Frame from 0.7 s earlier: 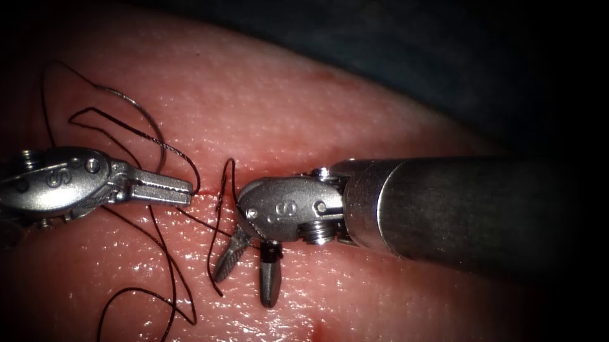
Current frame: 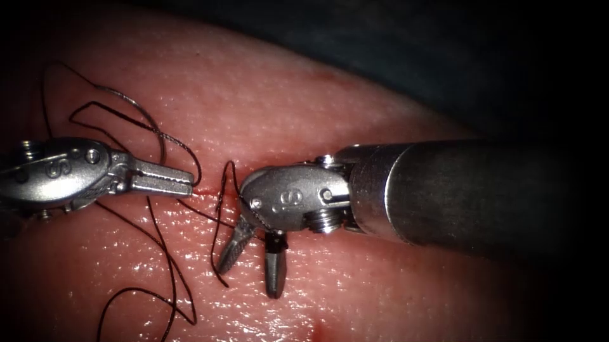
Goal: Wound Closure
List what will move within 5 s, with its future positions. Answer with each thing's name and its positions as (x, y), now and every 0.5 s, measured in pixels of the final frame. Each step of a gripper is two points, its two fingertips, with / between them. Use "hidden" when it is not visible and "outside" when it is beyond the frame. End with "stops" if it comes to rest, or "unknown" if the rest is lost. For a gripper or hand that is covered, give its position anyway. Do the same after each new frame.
black suture thread: (155, 207) (154, 205) (153, 203) (152, 202) (152, 202) (151, 201) (147, 208) (142, 215) (134, 224) stops
left gripper: (194, 178)/(191, 192) (193, 169)/(191, 183) (193, 160)/(191, 174) (192, 155)/(190, 169) (190, 154)/(188, 169) (187, 154)/(186, 168) (174, 185)/(172, 198) (161, 215)/(159, 229) (130, 294)/(127, 306) outside outside
right gripper: (221, 273)/(274, 297) (209, 264)/(262, 290) (197, 255)/(249, 283) (186, 253)/(238, 282) (178, 261)/(229, 290) (195, 273)/(204, 276) (200, 254)/(208, 259) (205, 236)/(211, 242) (212, 213)/(217, 219) (216, 191)/(221, 197) (217, 169)/(222, 176)

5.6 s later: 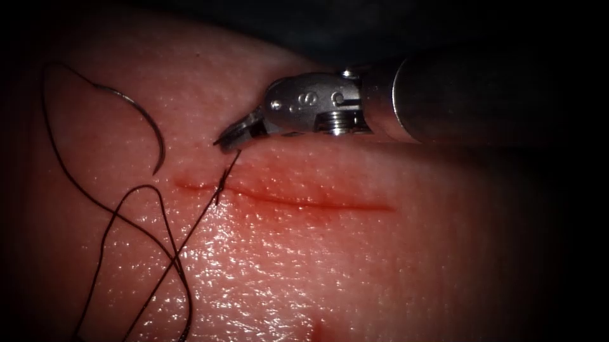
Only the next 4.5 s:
black suture thread: (136, 226) (135, 224) (134, 223) (134, 223) (137, 224) (138, 225) (136, 227) (139, 218) (150, 202) (160, 188)
left gripper: outside outside outside outside outside outside (93, 272)/(89, 289) (140, 185)/(138, 202) (194, 118)/(193, 134) (236, 72)/(235, 88)
right gripper: (219, 143)/(224, 150) (213, 130)/(216, 139) (213, 125)/(216, 134) (213, 125)/(216, 134) (212, 87)/(227, 142) (219, 88)/(231, 145) (247, 82)/(256, 142) (255, 89)/(261, 150) (258, 101)/(261, 136) (262, 111)/(261, 121)

